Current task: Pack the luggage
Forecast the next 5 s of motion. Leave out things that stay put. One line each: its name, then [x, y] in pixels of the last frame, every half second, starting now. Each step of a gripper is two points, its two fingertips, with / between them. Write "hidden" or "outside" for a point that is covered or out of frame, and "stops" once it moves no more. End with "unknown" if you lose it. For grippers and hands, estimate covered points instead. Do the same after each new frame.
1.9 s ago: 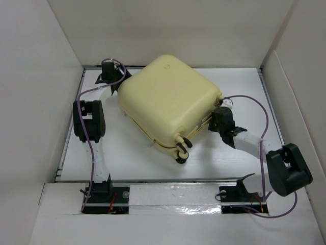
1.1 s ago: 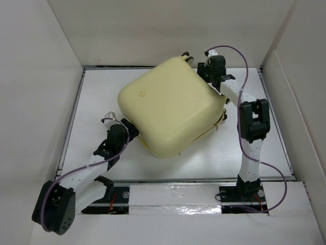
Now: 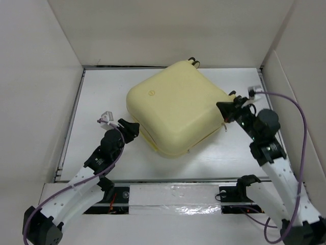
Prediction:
pale yellow hard-shell suitcase: [178, 108] [179, 108] [178, 107] [170, 101] [166, 101] [163, 106] [162, 106] [162, 106] [162, 106] [164, 105] [168, 102]
robot's left gripper: [132, 127]/[138, 124] [130, 134]/[138, 129] [140, 133]/[144, 131] [141, 134]/[143, 133] [141, 137]/[143, 135] [136, 142]/[139, 140] [134, 142]/[143, 139] [144, 141]/[146, 141] [149, 143]/[150, 143] [162, 156]/[164, 157] [171, 148]/[173, 148]
robot's right gripper: [217, 101]/[217, 101] [225, 127]/[225, 127] [216, 130]/[216, 130] [210, 115]/[210, 115] [208, 107]/[210, 107] [200, 133]/[200, 133] [188, 148]/[191, 145] [187, 144]/[192, 141] [186, 143]/[187, 142] [186, 144]/[186, 144] [183, 153]/[183, 153]

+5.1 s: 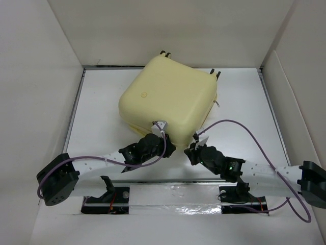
pale yellow hard-shell suitcase: [169, 101] [172, 97] [172, 98] [175, 99] [185, 103] [192, 106] [197, 97] [198, 97] [198, 96] [198, 95] [188, 97]
robot's left gripper: [173, 146]/[175, 146] [164, 138]/[173, 139] [141, 134]/[148, 131] [147, 130]/[149, 129] [141, 127]/[144, 126] [155, 135]/[157, 134] [160, 135]/[167, 132] [153, 132]/[161, 128] [159, 125]/[167, 122] [164, 118]/[166, 116] [159, 131]/[162, 130]
robot's right gripper: [183, 152]/[183, 152] [177, 148]/[177, 148] [179, 149]/[179, 149] [172, 151]/[172, 151] [159, 155]/[159, 155] [185, 147]/[185, 147] [202, 136]/[202, 136] [203, 141]/[209, 140] [222, 134]/[222, 134] [242, 122]/[242, 122] [221, 102]/[221, 102]

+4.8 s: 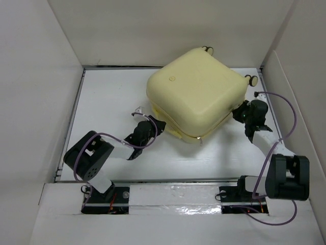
pale yellow hard-shell suitcase: [197, 95] [175, 99] [161, 103] [160, 103] [160, 103] [160, 103] [161, 101] stops
robot's left gripper: [162, 124]/[165, 122] [157, 138]/[161, 136] [157, 145]/[161, 144] [153, 146]/[161, 144] [160, 144]/[166, 144] [165, 141]/[170, 141] [168, 136]/[174, 136] [173, 134]/[179, 135] [141, 123]/[148, 121] [105, 117]/[110, 109] [113, 113]/[116, 106]
robot's right gripper: [232, 110]/[232, 110] [209, 97]/[210, 97] [201, 103]/[205, 103] [202, 135]/[204, 134] [194, 144]/[197, 141] [191, 142]/[192, 142] [192, 144]/[192, 144] [183, 148]/[183, 148] [177, 145]/[177, 145] stops

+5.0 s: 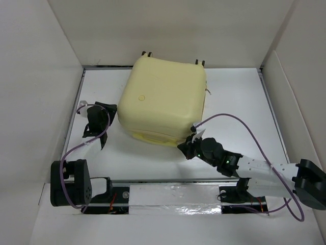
pale yellow hard-shell suitcase: [163, 101] [176, 102] [190, 107] [201, 109] [205, 109] [206, 109] [198, 108] [185, 108] [171, 107] [165, 108] [165, 107]
robot's left gripper: [113, 113]/[116, 106] [134, 124]/[139, 118] [139, 128]/[144, 123] [141, 116]/[150, 109] [149, 83]/[161, 74] [160, 77]/[169, 68] [163, 74]/[165, 67] [112, 87]/[112, 79] [111, 92]/[112, 83] [112, 103]/[112, 94] [111, 100]/[112, 91]
robot's right gripper: [177, 146]/[177, 146] [159, 146]/[159, 146] [163, 149]/[163, 149] [187, 145]/[187, 145] [205, 149]/[205, 149] [203, 150]/[203, 150] [202, 149]/[202, 149] [196, 132]/[196, 132] [195, 141]/[195, 141] [191, 148]/[191, 148] [190, 147]/[190, 147]

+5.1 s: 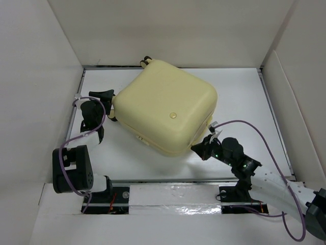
pale yellow hard-shell suitcase: [165, 107] [164, 106] [161, 103] [159, 99] [161, 96] [162, 88] [164, 94] [164, 94] [165, 95] [165, 95] [164, 99]
robot's left gripper: [111, 100]/[112, 91] [97, 95]/[98, 91] [137, 135]/[138, 135] [166, 144]/[167, 144] [176, 139]/[177, 139] [177, 131]/[178, 132] [122, 105]/[133, 98] [109, 95]/[116, 81] [113, 89]/[119, 76] [116, 83]/[118, 76] [111, 95]/[112, 88]
robot's right gripper: [190, 148]/[190, 148] [190, 146]/[190, 146] [190, 137]/[190, 137] [190, 135]/[190, 135] [187, 141]/[187, 141] [175, 134]/[175, 134] [174, 140]/[174, 140] [174, 141]/[174, 141] [173, 143]/[173, 143] [173, 143]/[173, 143] [179, 145]/[179, 145]

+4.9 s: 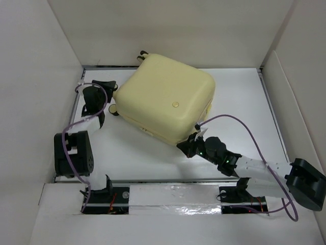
pale yellow hard-shell suitcase: [164, 99] [161, 103] [160, 106] [163, 106] [168, 104] [193, 100] [199, 101] [208, 93] stops
robot's left gripper: [113, 89]/[115, 82] [109, 107]/[111, 100] [105, 106]/[107, 99] [107, 108]/[108, 101] [111, 108]/[113, 102] [156, 115]/[160, 110] [156, 123]/[162, 119] [195, 129]/[201, 129] [188, 129]/[200, 133] [139, 92]/[153, 88] [144, 76]/[161, 84]
robot's right gripper: [176, 144]/[176, 144] [183, 146]/[183, 146] [186, 148]/[186, 148] [184, 153]/[184, 153] [159, 148]/[159, 148] [174, 140]/[174, 140] [168, 144]/[168, 144] [197, 137]/[197, 137] [193, 135]/[193, 135] stops

